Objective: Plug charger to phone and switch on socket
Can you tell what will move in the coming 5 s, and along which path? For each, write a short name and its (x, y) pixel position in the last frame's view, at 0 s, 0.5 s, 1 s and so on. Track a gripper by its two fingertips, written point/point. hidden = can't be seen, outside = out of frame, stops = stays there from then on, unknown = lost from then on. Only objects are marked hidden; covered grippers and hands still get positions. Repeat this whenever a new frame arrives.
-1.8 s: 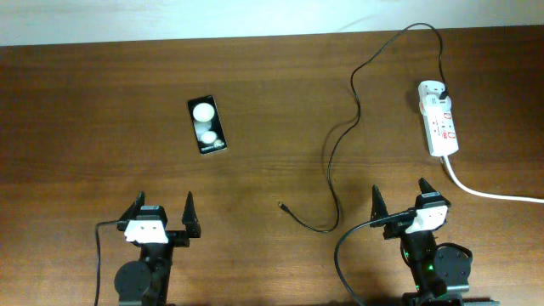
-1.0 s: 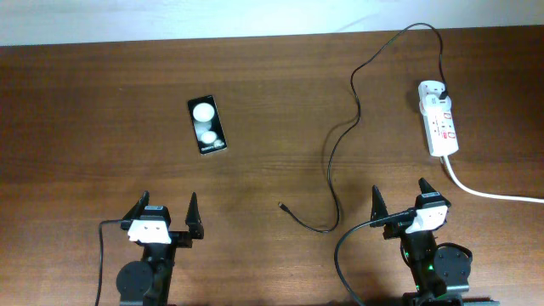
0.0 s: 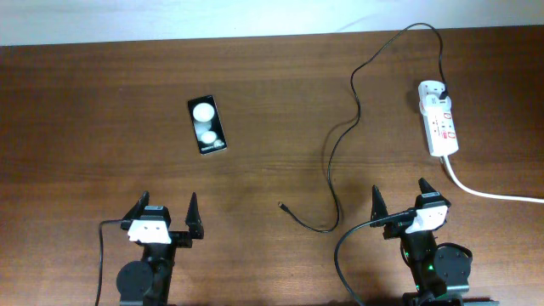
black smartphone: (207, 124) (207, 124) (207, 124) (207, 124) (207, 124) (207, 135) (207, 148) (207, 161) (214, 168) (223, 174) (226, 175)
robot's left gripper: (148, 193)/(193, 194) (133, 185)/(188, 196) (143, 93)/(192, 98) (200, 135)/(200, 135) (192, 123)/(213, 119) (194, 132)/(229, 127) (195, 135)/(224, 129) (197, 156)/(223, 150) (191, 180)/(228, 172) (206, 174)/(243, 170) (214, 172)/(251, 169)

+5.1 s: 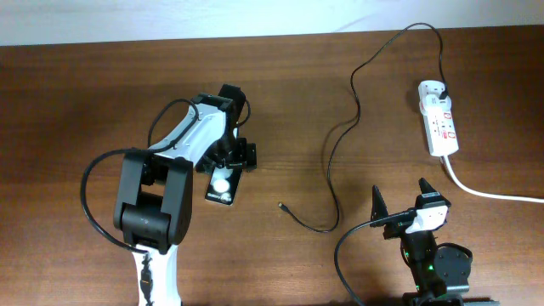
robot's left gripper: (214, 172)/(251, 169) (214, 161)/(251, 157) (214, 175)/(249, 181) (214, 171)/(250, 177) (213, 171)/(247, 177) (211, 163)/(241, 161) (202, 166)/(238, 164) stops

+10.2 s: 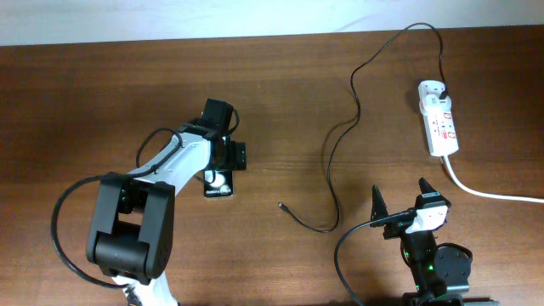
black smartphone: (218, 170) (220, 170) (222, 170) (226, 167) (232, 164) (234, 163) (236, 163) (242, 164) (249, 162) (245, 133) (245, 119)
robot's left gripper: (202, 164)/(238, 161) (207, 164)/(240, 161) (208, 166)/(240, 164) (211, 163)/(238, 163) (221, 162)/(244, 157) (225, 162)/(247, 157) (225, 162)/(248, 157) (240, 165)/(259, 159) (243, 165)/(262, 158) (248, 122)/(248, 125) (246, 113)/(246, 113)
robot's right gripper: (376, 187)/(420, 180) (376, 187)/(420, 180) (376, 187)/(420, 180) (376, 187)/(420, 180) (376, 187)/(420, 180) (375, 181)/(412, 177) (307, 155)/(330, 155) (243, 178)/(261, 174) (248, 175)/(253, 175) (253, 142)/(253, 142) (249, 134)/(249, 133)

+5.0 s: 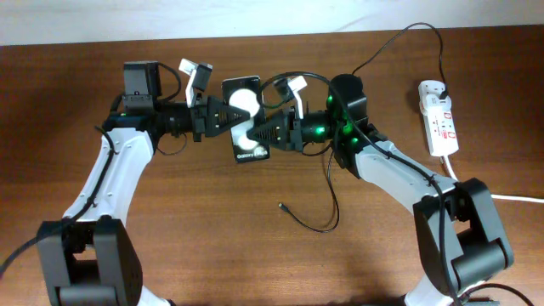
black smartphone: (246, 119) (233, 156) (233, 181) (244, 179) (229, 148) (229, 148) (229, 148) (229, 148) (226, 147) (214, 144) (225, 145)
black charger cable: (358, 120) (358, 120) (358, 120) (358, 120) (358, 120) (358, 120) (358, 120) (358, 120) (356, 121) (346, 127) (343, 131)
robot's left gripper: (247, 113)/(247, 113) (232, 151)/(232, 152) (236, 174)/(237, 174) (245, 172)/(246, 172) (233, 142)/(234, 142) (233, 141)/(234, 141) (233, 141)/(234, 141) (233, 141)/(234, 141) (233, 141)/(234, 141) (212, 141)/(212, 140) (229, 138)/(229, 137)
robot's right gripper: (249, 134)/(249, 132) (291, 169)/(309, 170) (306, 181)/(333, 180) (306, 181)/(333, 179) (291, 193)/(320, 187) (291, 224)/(318, 205) (287, 220)/(299, 210) (287, 220)/(296, 212) (292, 217)/(292, 217) (253, 202)/(253, 202) (251, 211)/(252, 211)

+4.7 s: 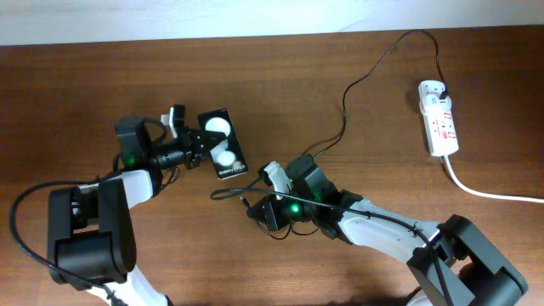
robot's right gripper: (249, 213)/(249, 213) (253, 212)/(253, 212) (246, 201)/(246, 201) (246, 198)/(246, 198) (246, 192)/(246, 192) (245, 195)/(245, 195) (246, 192)/(246, 192) (244, 195)/(244, 195) (245, 192)/(246, 192) (247, 187)/(247, 186) (246, 182)/(246, 181)

